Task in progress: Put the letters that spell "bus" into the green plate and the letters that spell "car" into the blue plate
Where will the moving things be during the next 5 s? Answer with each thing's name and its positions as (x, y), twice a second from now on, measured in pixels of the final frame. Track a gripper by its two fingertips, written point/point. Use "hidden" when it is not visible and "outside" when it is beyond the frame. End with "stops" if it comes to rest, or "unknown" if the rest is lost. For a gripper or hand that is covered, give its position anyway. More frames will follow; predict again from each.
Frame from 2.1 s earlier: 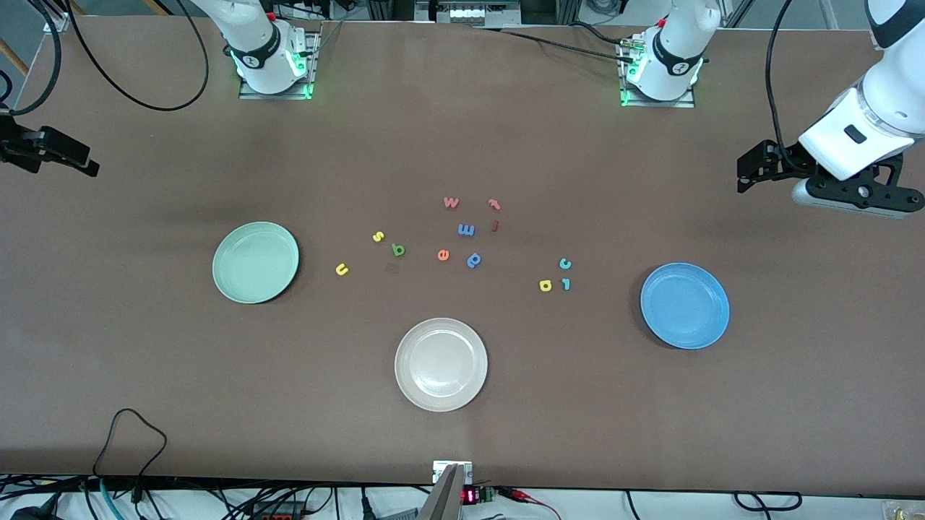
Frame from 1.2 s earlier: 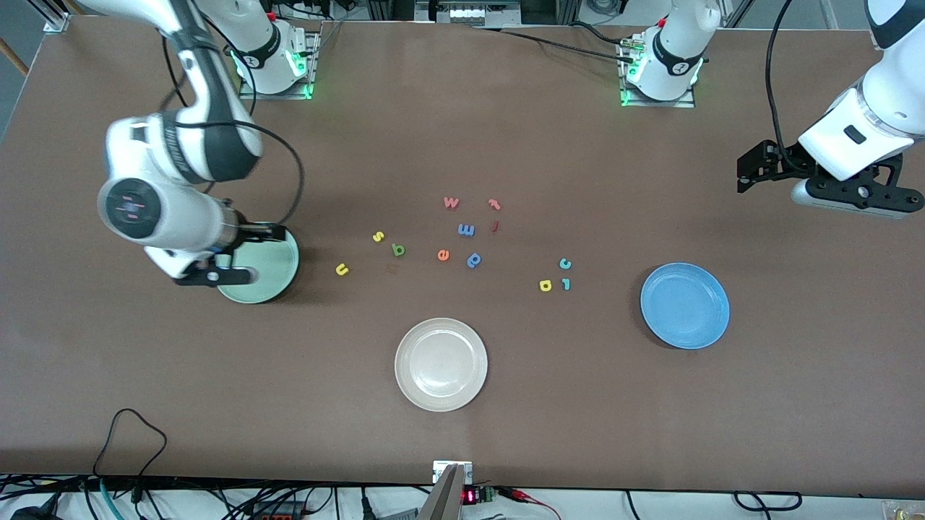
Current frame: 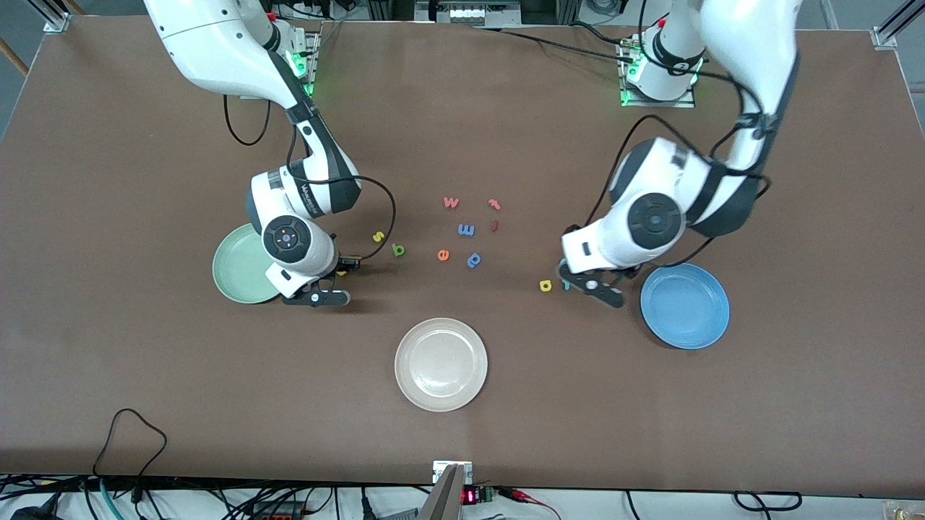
yellow letter u: (341, 269) hidden hidden hidden hidden hidden hidden hidden hidden (273, 261) (273, 261)
yellow letter a: (545, 285) (545, 285) (545, 285) (545, 285) (545, 285) hidden hidden hidden hidden (672, 289) (672, 289)
robot's left gripper: (575, 246)/(613, 267) (544, 267)/(568, 298) (535, 268)/(553, 295) (540, 271)/(555, 296) (543, 278)/(550, 291) (555, 280)/(561, 290) (666, 281)/(676, 290) (672, 272)/(692, 286) (598, 264)/(637, 274) (564, 286)/(595, 290) (554, 279)/(583, 284)
robot's right gripper: (321, 268)/(346, 268) (325, 269)/(349, 270) (329, 271)/(352, 271) (334, 272)/(350, 272) (336, 272)/(348, 272) (328, 264)/(341, 265) (251, 263)/(264, 263) (256, 261)/(277, 261) (306, 247)/(343, 247) (357, 235)/(384, 232) (369, 236)/(391, 233)

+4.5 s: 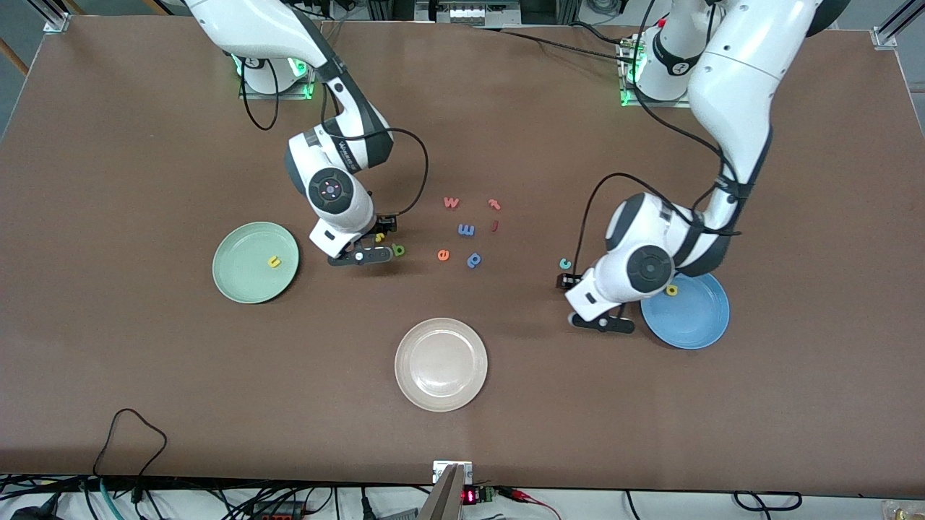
yellow letter s: (379, 235) hidden hidden hidden hidden hidden hidden (254, 261) stops
robot's left gripper: (568, 286)/(600, 290) (553, 279)/(583, 283) (554, 282)/(579, 286) (557, 281)/(572, 283) (561, 279)/(571, 280) (647, 289)/(658, 289) (622, 280)/(653, 282) (562, 256)/(593, 266) (557, 255)/(585, 268) (556, 255)/(580, 268) (557, 255)/(575, 265)
robot's right gripper: (354, 235)/(383, 232) (368, 236)/(391, 233) (374, 237)/(387, 235) (374, 238)/(385, 237) (283, 244)/(295, 245) (244, 256)/(255, 257) (246, 258)/(279, 261) (338, 242)/(376, 241) (382, 245)/(408, 244) (385, 251)/(408, 250) (394, 253)/(404, 252)

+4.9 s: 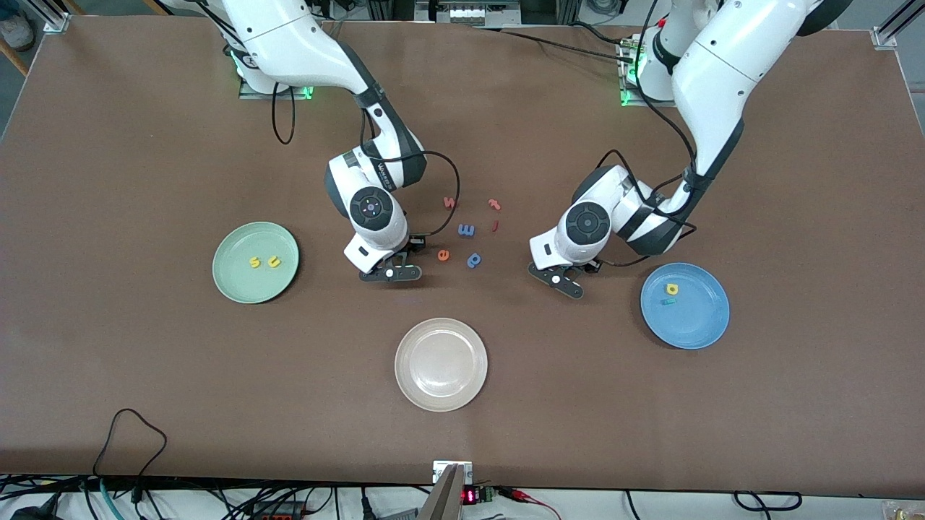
robot's left gripper: (556, 255)/(577, 265) (561, 258)/(571, 263) (602, 267)/(612, 271) (658, 283)/(681, 288) (673, 276)/(721, 282) (730, 251)/(791, 254) (748, 196)/(807, 203) (746, 168)/(804, 177) (755, 166)/(813, 174) stops
robot's right gripper: (391, 253)/(406, 252) (373, 259)/(384, 259) (268, 262)/(280, 262) (265, 251)/(276, 252) (259, 246)/(276, 248) (222, 246)/(264, 252) (152, 238)/(201, 246) (58, 224)/(109, 231) (29, 217)/(84, 219) (35, 209)/(91, 211) (47, 179)/(102, 181)

